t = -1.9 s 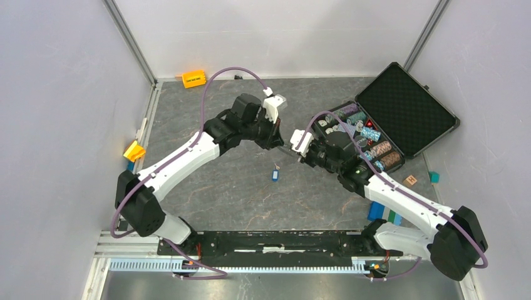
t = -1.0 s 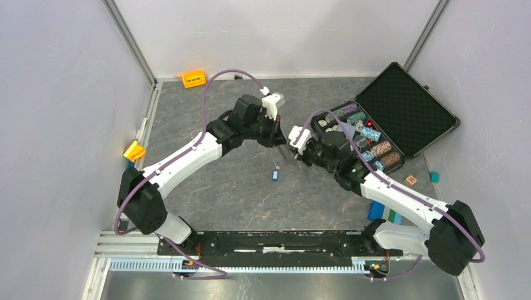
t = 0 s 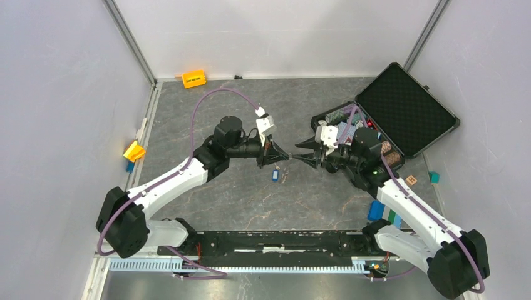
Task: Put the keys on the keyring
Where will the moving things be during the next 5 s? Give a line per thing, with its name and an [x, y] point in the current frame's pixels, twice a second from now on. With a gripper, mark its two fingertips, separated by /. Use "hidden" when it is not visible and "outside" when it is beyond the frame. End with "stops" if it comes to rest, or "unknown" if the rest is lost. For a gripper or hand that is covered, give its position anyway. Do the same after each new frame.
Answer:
large metal keyring: [286, 170] [290, 171] [289, 171] [289, 173] [287, 173] [289, 172] [286, 179] [287, 174] [292, 177] stops
robot's right gripper: [292, 155]/[295, 145] [292, 158]/[292, 154] [291, 157]/[291, 157] [292, 158]/[292, 158] [291, 156]/[291, 156] [290, 161]/[290, 161] [289, 162]/[289, 162] [290, 162]/[291, 158] [296, 167]/[297, 157] [294, 166]/[294, 162] [293, 164]/[293, 161]

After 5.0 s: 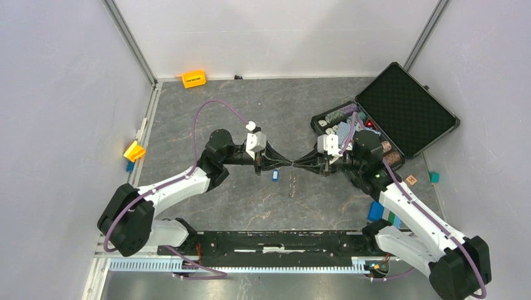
large metal keyring: [292, 179] [290, 177] [290, 177] [290, 178] [292, 180] [289, 178] [288, 176] [275, 164] [252, 150] [244, 154] [238, 157]
robot's left gripper: [292, 163]/[292, 163] [291, 163]/[291, 166] [289, 162]/[288, 170] [289, 165]/[289, 170] [292, 166]/[291, 168] [291, 167]/[291, 167] [287, 169]/[287, 169] [271, 144]/[271, 144] [244, 135]/[244, 135] [237, 141]/[237, 141] [236, 142]/[236, 142]
robot's right gripper: [293, 164]/[293, 162] [293, 163]/[293, 163] [292, 165]/[292, 165] [292, 166]/[292, 166] [292, 167]/[292, 167] [292, 168]/[292, 164] [299, 169]/[300, 156] [296, 167]/[299, 151] [285, 173]/[287, 160] [275, 166]/[273, 155] [279, 169]/[276, 160]

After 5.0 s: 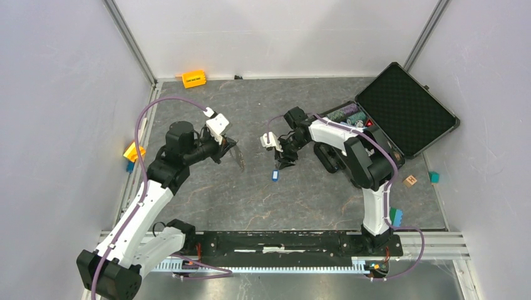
robot's right gripper: [279, 169]/[276, 160] [278, 170]/[276, 163] [276, 172]/[274, 166] [277, 173]/[275, 167] [279, 172]/[276, 165] [284, 177]/[280, 170] stops

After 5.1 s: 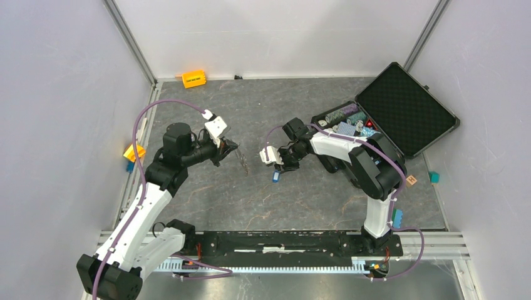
large metal keyring: [242, 160] [242, 161] [242, 161] [243, 162] [243, 162] [242, 162] [242, 162] [246, 164] [267, 160] [272, 168] [274, 176]
robot's left gripper: [237, 145]/[237, 145] [237, 145]/[237, 145] [237, 145]/[237, 145] [238, 146]/[238, 146] [238, 146]/[238, 146] [238, 146]/[238, 146] [238, 146]/[238, 146] [241, 148]/[241, 148] [259, 143]/[259, 143] [267, 155]/[267, 155] [272, 162]/[272, 162]
robot's right gripper: [280, 172]/[279, 169] [279, 172]/[278, 170] [278, 171]/[278, 171] [277, 169]/[277, 169] [277, 170]/[276, 169] [276, 171]/[276, 171] [276, 171]/[276, 171] [275, 161]/[275, 161] [279, 160]/[279, 160] [284, 158]/[284, 158] [281, 162]/[281, 162]

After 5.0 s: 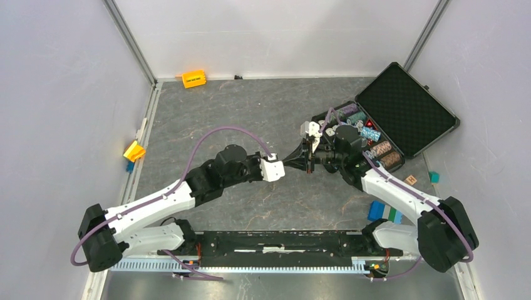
robot's right gripper: [281, 162]/[281, 162] [279, 161]/[279, 161] [277, 156]/[277, 156] [280, 154]/[280, 154] [280, 156]/[280, 156] [285, 152]/[285, 152] [284, 158]/[284, 158] stops

